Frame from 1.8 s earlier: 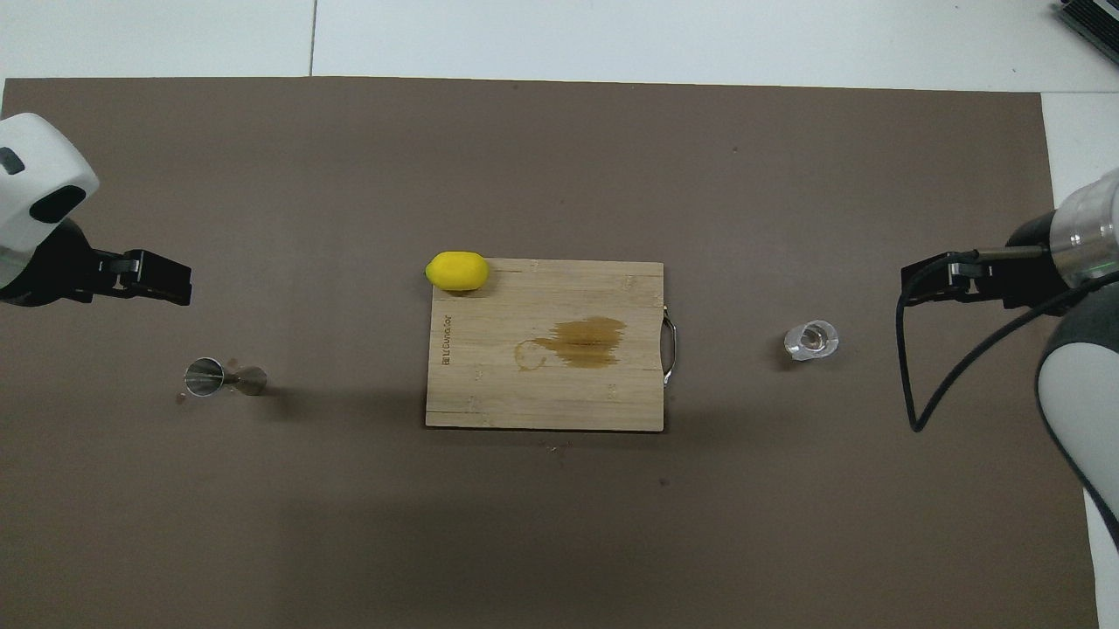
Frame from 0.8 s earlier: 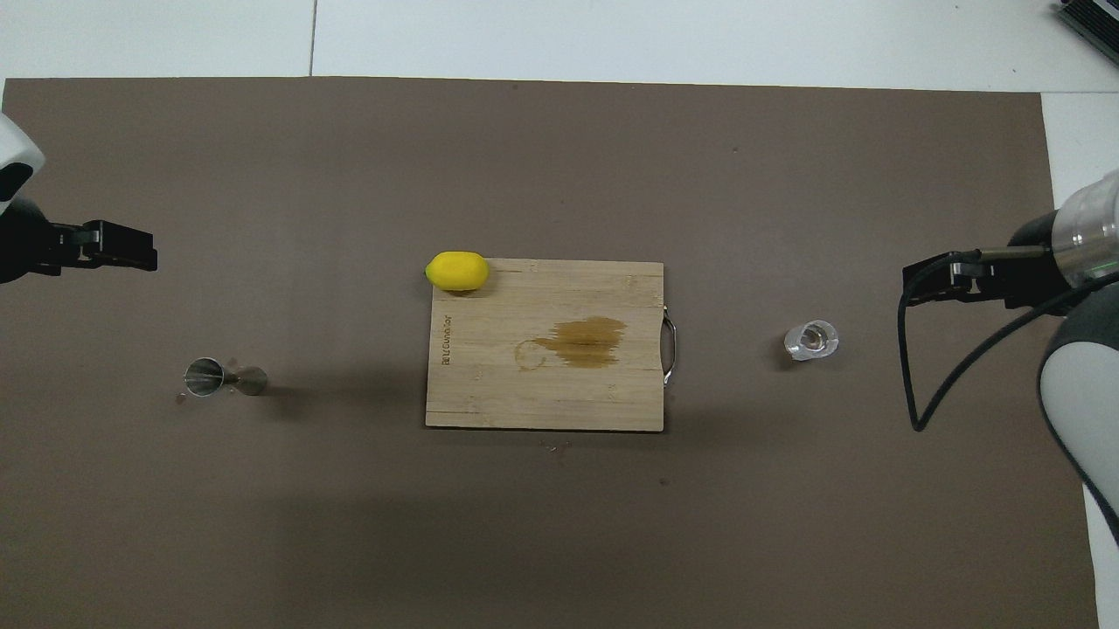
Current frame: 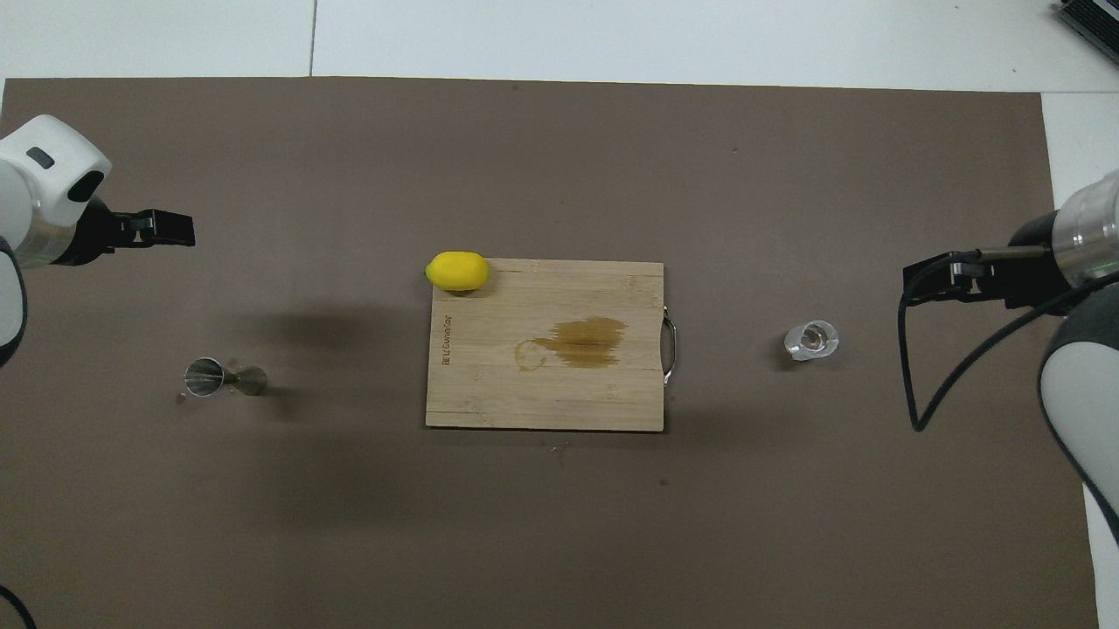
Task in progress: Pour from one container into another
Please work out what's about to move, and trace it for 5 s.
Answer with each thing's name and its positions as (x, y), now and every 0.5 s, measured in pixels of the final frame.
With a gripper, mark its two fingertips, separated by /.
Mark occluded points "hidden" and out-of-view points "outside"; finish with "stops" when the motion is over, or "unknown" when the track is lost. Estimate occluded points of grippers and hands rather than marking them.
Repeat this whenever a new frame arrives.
robot's left gripper: (187, 234)/(111, 242) (188, 222)/(113, 232) (222, 268)/(148, 283) (178, 279)/(112, 301) (114, 295)/(81, 309) (99, 323)/(101, 296) (127, 374)/(138, 321) (154, 400)/(162, 335) (183, 409)/(186, 342) (209, 408)/(214, 340) (209, 412)/(214, 344)

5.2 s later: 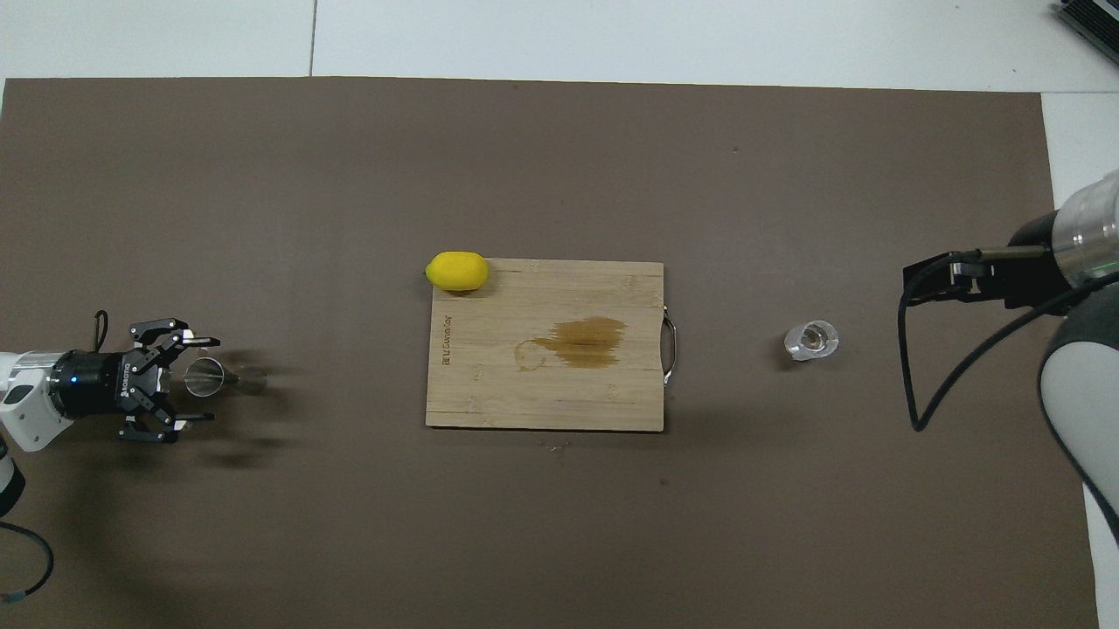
metal jigger: (224, 377) (224, 377) (224, 379) (234, 369) (300, 338) (383, 345) (455, 342) (527, 326) (575, 318) stops
robot's left gripper: (208, 413)/(214, 344) (218, 402)/(222, 354) (223, 396)/(226, 359) (234, 386)/(238, 348) (303, 353)/(307, 314) (393, 360)/(395, 320) (470, 357)/(469, 317) (550, 337)/(541, 299) (603, 323)/(586, 289) stops
robot's right gripper: (1006, 297)/(912, 294) (1006, 296)/(912, 294) (1006, 296)/(912, 294) (1006, 297)/(912, 294) (1006, 296)/(912, 294) (1006, 296)/(912, 294) (1006, 296)/(912, 294) (1015, 300)/(921, 293) (968, 324)/(891, 282) (916, 347)/(869, 291) (882, 351)/(846, 295)

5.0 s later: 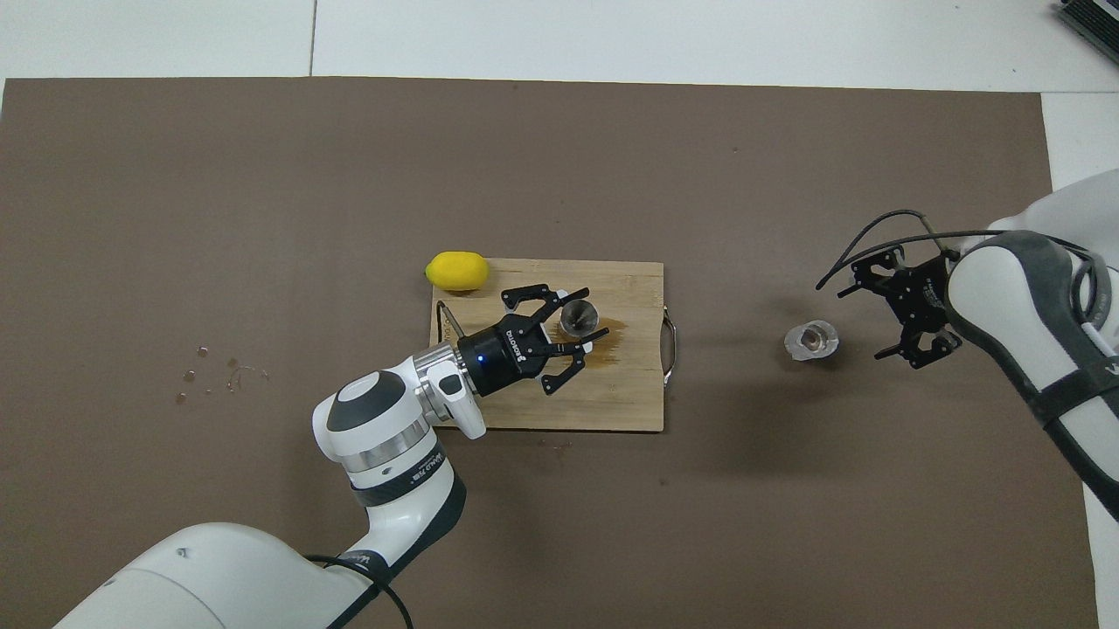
small clear glass: (811, 341) (811, 341) (811, 341) (811, 341) (811, 338) (802, 324) (737, 312) (647, 300) (621, 308) (608, 311) (598, 313)
robot's left gripper: (606, 325)/(588, 289) (608, 354)/(577, 289) (509, 352)/(475, 280) (278, 360)/(269, 279) (137, 357)/(144, 281) (85, 350)/(78, 283) (84, 325)/(45, 274) (123, 285)/(55, 268) (92, 283)/outside (72, 321)/outside (57, 331)/outside
robot's right gripper: (878, 351)/(843, 296) (846, 354)/(816, 300) (833, 362)/(803, 309) (823, 364)/(796, 312) (811, 356)/(795, 326) (807, 345)/(795, 314) (734, 331)/(727, 298) (642, 320)/(640, 284) (628, 328)/(622, 292) (625, 322)/(613, 286) (627, 316)/(610, 281)

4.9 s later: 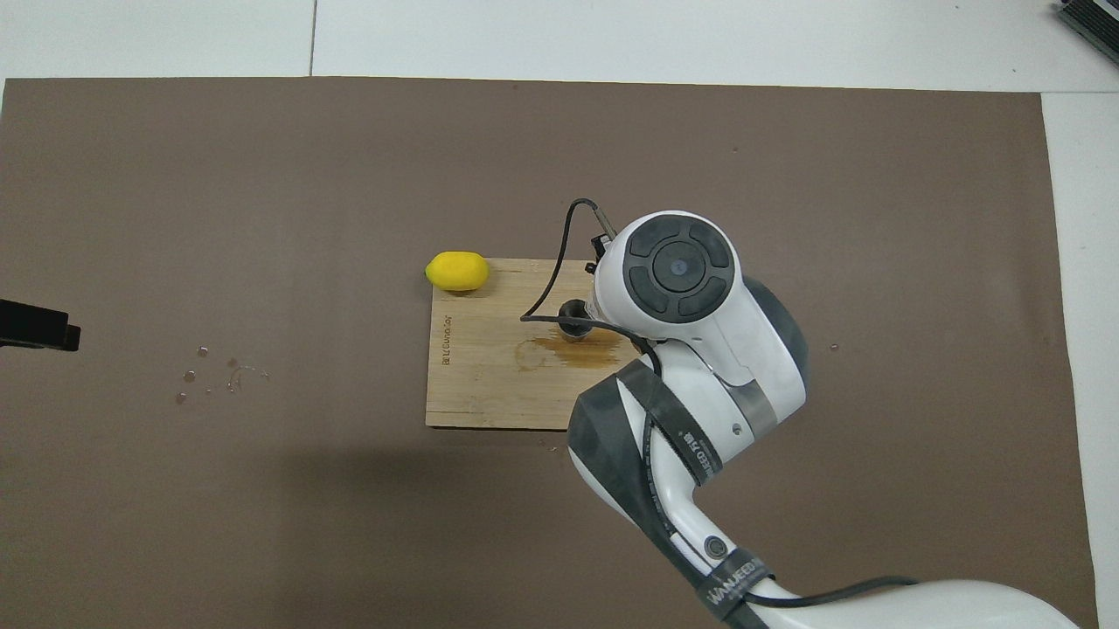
small clear glass: (598, 313) hidden hidden hidden hidden hidden (617, 308) (666, 308) (753, 316) (785, 320) (783, 323)
robot's left gripper: (64, 337)/outside (73, 313)/outside (93, 287)/outside (108, 287)/(12, 288) (118, 285)/(21, 288) (109, 284)/(12, 289) stops
robot's right gripper: (629, 315)/(613, 280) (623, 316)/(603, 283) (622, 316)/(602, 283) (625, 315)/(604, 282) (627, 314)/(607, 281) (620, 314)/(603, 280) (628, 317)/(615, 282) (670, 328)/(657, 295) (750, 335)/(742, 302) (780, 340)/(773, 306) (796, 345)/(784, 285)

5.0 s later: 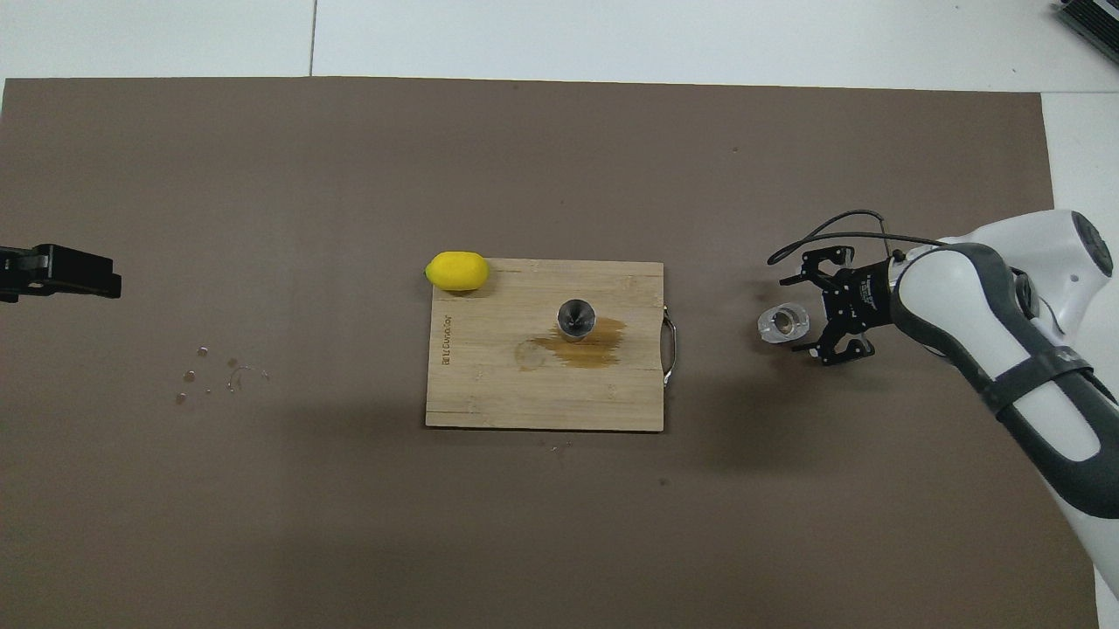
robot's right gripper: (794, 346)/(783, 286) (839, 347)/(806, 292) (860, 331)/(797, 309) (920, 306)/(835, 295) (967, 294)/(872, 289) (971, 301)/(877, 300) (991, 300)/(895, 297) (997, 299)/(902, 296) (1000, 299)/(904, 295) (1012, 299)/(915, 294) (1022, 292)/(925, 285)

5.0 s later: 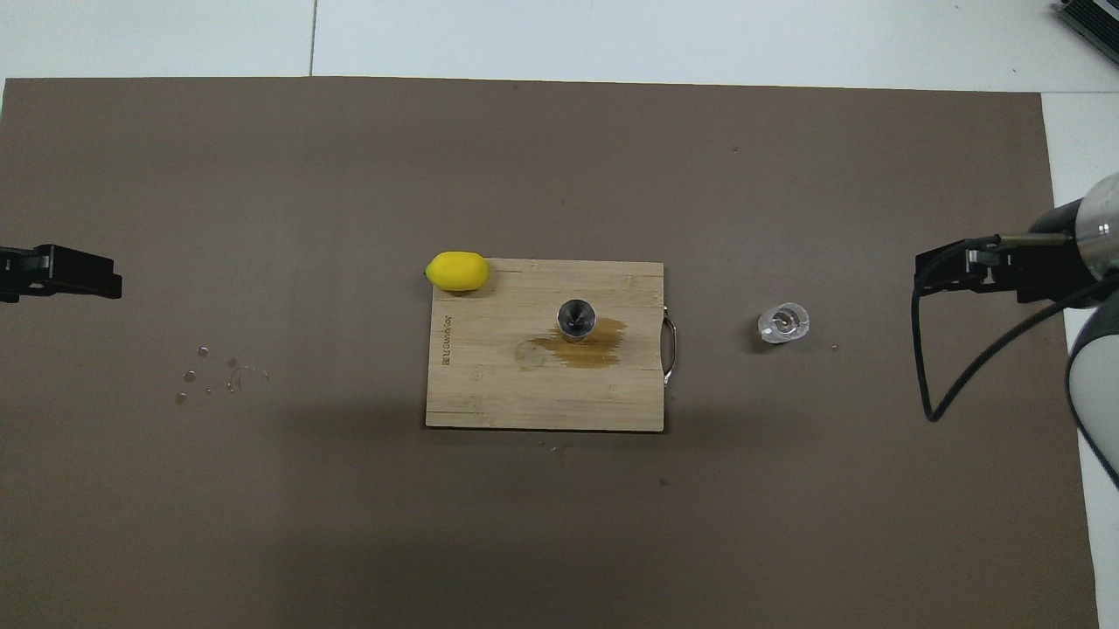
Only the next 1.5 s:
robot's right gripper: (1019, 290)/(923, 284) (1035, 292)/(936, 285) (1037, 301)/(938, 294) (1034, 310)/(936, 302)

